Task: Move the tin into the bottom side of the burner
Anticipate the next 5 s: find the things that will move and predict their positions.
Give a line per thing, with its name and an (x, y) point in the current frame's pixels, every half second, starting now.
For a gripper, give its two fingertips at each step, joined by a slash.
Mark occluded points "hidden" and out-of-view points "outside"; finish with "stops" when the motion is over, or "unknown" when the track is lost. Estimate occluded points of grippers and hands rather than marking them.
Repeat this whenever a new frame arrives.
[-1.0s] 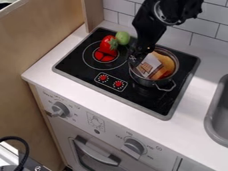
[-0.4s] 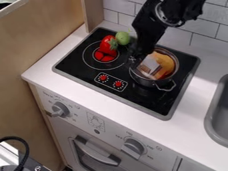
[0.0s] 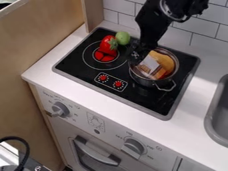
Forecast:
silver metal pot: (153, 67) (153, 67) (153, 67) (153, 67) (153, 67) (153, 67) (153, 67) (153, 67) (152, 69) (150, 65) (144, 67)
orange and white cracker box: (147, 66) (147, 66) (147, 66) (147, 66) (147, 66) (149, 66) hidden hidden (152, 69) (151, 63) (146, 63)
toy chicken drumstick: (160, 59) (160, 59) (160, 59) (160, 59) (160, 59) (160, 59) hidden hidden (154, 57) (152, 52) hidden
black robot gripper: (136, 65)/(151, 45) (134, 62)/(150, 41) (127, 81)/(146, 56) (131, 84)/(149, 58) (130, 85)/(148, 60) (133, 89)/(151, 63) (137, 91)/(153, 66) (140, 86)/(148, 73) (141, 84)/(145, 76) (139, 78)/(144, 71) (131, 78)/(136, 71)

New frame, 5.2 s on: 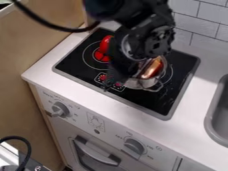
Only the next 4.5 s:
silver metal pot: (141, 67) (131, 79) (125, 86) (126, 86) stops
orange and white cracker box: (143, 64) (131, 76) (123, 84) (123, 83) stops
black robot gripper: (127, 79)/(133, 71) (116, 91)/(121, 84) (110, 99)/(115, 91) (109, 98)/(119, 86) (108, 98)/(122, 80) (106, 98)/(126, 74) (107, 91)/(128, 64) (94, 65)/(121, 49) (79, 50)/(108, 37) (68, 41)/(99, 35)

